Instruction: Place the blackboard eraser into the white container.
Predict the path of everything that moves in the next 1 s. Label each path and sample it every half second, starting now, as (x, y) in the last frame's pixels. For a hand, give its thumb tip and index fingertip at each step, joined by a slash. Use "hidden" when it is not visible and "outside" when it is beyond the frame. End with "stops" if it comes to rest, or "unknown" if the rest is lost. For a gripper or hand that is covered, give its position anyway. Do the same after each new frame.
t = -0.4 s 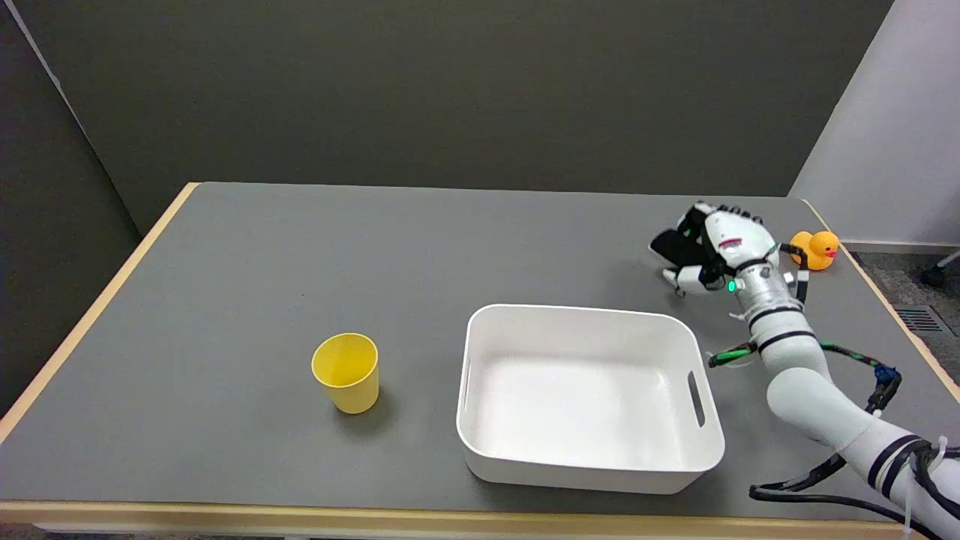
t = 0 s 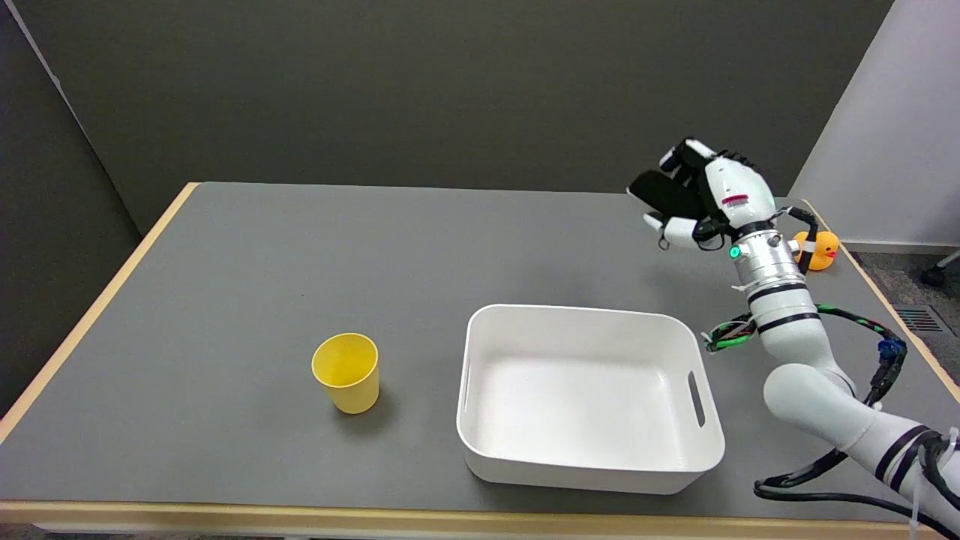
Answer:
black blackboard eraser: (665, 197) (641, 212) (639, 306)
white five-fingered robot hand: (646, 218)/(663, 164) (619, 235)/(634, 174) (623, 335)/(638, 262)

